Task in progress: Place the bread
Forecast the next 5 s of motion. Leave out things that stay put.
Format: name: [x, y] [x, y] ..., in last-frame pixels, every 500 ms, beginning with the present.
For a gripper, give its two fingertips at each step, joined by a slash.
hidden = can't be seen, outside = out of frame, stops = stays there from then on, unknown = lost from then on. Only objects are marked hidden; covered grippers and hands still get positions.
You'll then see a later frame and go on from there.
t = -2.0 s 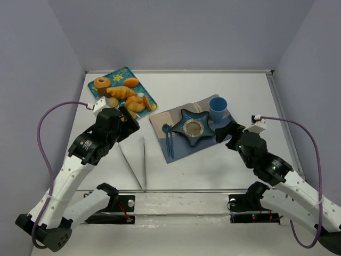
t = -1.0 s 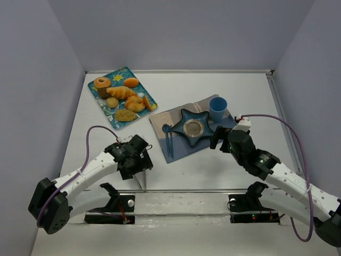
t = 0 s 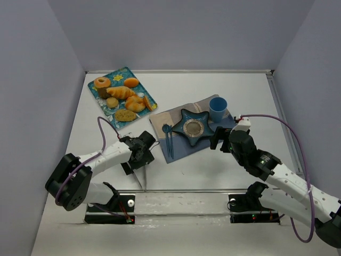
metal tongs: [137, 163] [137, 161] [138, 157] [148, 143] [148, 126] [148, 112] [147, 105] [148, 106] [148, 103] [183, 126] [190, 133]
small bread slice: [148, 103] [148, 103] [148, 103] [148, 103] hidden hidden hidden hidden hidden [193, 114] hidden
robot's left gripper: [132, 171]/[147, 162] [132, 166]/[146, 159] [137, 161]/[142, 159] [146, 146]/[152, 144] [147, 135]/[158, 133] [143, 120]/[153, 116] [142, 111]/[152, 108] [145, 114]/[153, 112] [146, 109]/[150, 108] [180, 127]/[185, 127] [182, 137]/[195, 140]
robot's right gripper: [211, 137]/[229, 138] [209, 138]/[228, 138] [211, 137]/[229, 137] [211, 136]/[229, 137] [212, 135]/[230, 136] [212, 136]/[230, 137] [212, 136]/[231, 137] [213, 135]/[232, 137] [214, 135]/[233, 138] [221, 134]/[239, 138] [223, 133]/[241, 138]

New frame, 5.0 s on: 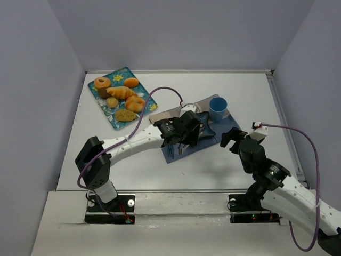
metal tongs: [190, 133] [174, 120] [132, 123] [118, 121] [120, 122] [121, 122] [121, 118] [123, 115] [164, 124] [179, 127] [174, 123]
speckled oval bread slice: [125, 115] [125, 115] [125, 115] [126, 114] [127, 113] [127, 111] [129, 107] [132, 96] [180, 112] [193, 119] [196, 121]
robot's left gripper: [182, 137]/[195, 140] [165, 124]/[179, 123] [123, 132]/[134, 125] [120, 132]/[129, 124] [122, 131]/[131, 123] [124, 128]/[129, 124] [123, 126]/[127, 123] [122, 118]/[126, 115] [165, 126]/[170, 126] [177, 131]/[186, 132] [171, 125]/[183, 125]

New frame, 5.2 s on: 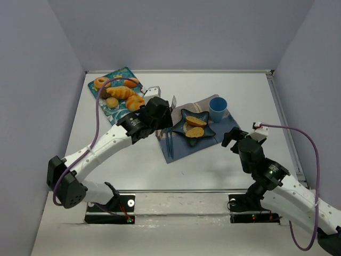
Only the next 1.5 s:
metal tongs: [166, 118] [141, 143] [141, 151] [143, 153]
robot's left gripper: [157, 122]/[170, 120] [136, 150]/[148, 145] [132, 155]/[148, 148] [130, 136]/[147, 126]

